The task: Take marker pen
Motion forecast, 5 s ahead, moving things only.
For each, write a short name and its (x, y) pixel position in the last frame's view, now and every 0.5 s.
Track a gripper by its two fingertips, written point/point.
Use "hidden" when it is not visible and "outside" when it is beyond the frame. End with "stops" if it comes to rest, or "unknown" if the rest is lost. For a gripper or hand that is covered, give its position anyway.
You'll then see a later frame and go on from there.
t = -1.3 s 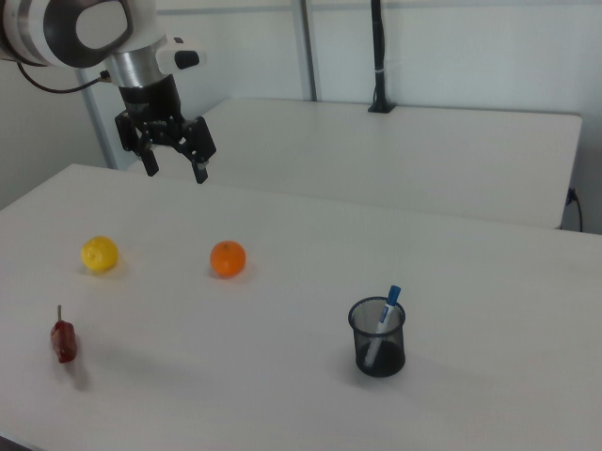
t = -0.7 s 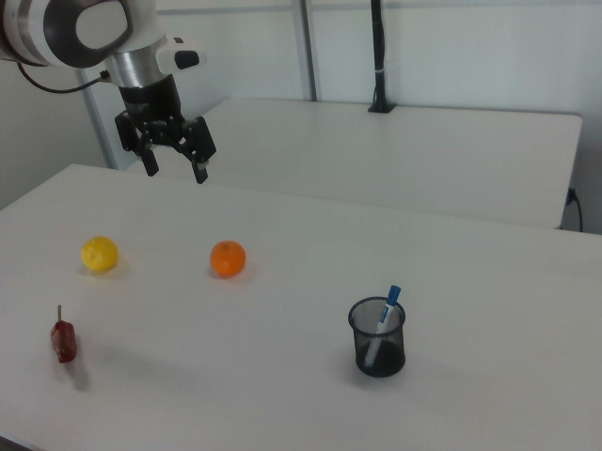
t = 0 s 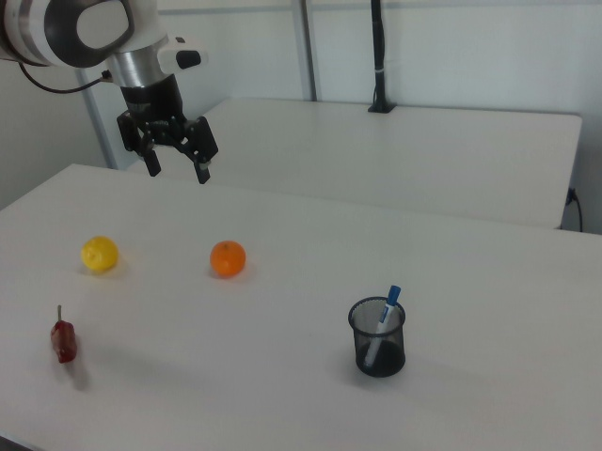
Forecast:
blue and white marker pen: (382, 326) (382, 326) (382, 326) (382, 326) (382, 326) (382, 326) (382, 326) (392, 339) (395, 300) (393, 261) (315, 231)
black mesh pen holder: (378, 337) (378, 337) (378, 337) (378, 337) (378, 337) (378, 337) (379, 338) (395, 346) stops
gripper: (204, 180)/(160, 174) (246, 173)/(203, 166) (314, 178)/(271, 169) (376, 213)/(334, 203) (404, 250)/(365, 239) (419, 283)/(387, 273) (416, 297)/(390, 290) (407, 302)/(399, 300) (408, 295)/(401, 293) (408, 220)/(400, 218) (352, 172)/(344, 170)

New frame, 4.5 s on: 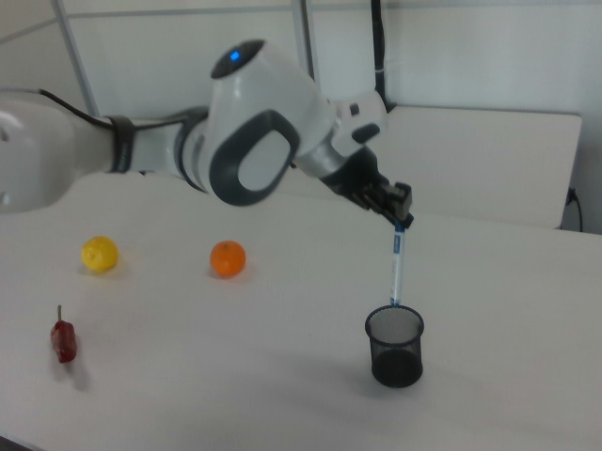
blue and white marker pen: (397, 263) (320, 233) (235, 222) (161, 241) (173, 273) (184, 305) (189, 316) stops
gripper: (410, 225)/(402, 223) (356, 172)/(348, 170) (247, 183)/(239, 180) (174, 217)/(167, 215) (183, 266)/(176, 264) (205, 287)/(198, 286) (214, 294)/(201, 292) (226, 284)/(189, 277) (209, 234)/(169, 227) (165, 202)/(122, 191) (166, 191)/(124, 178)

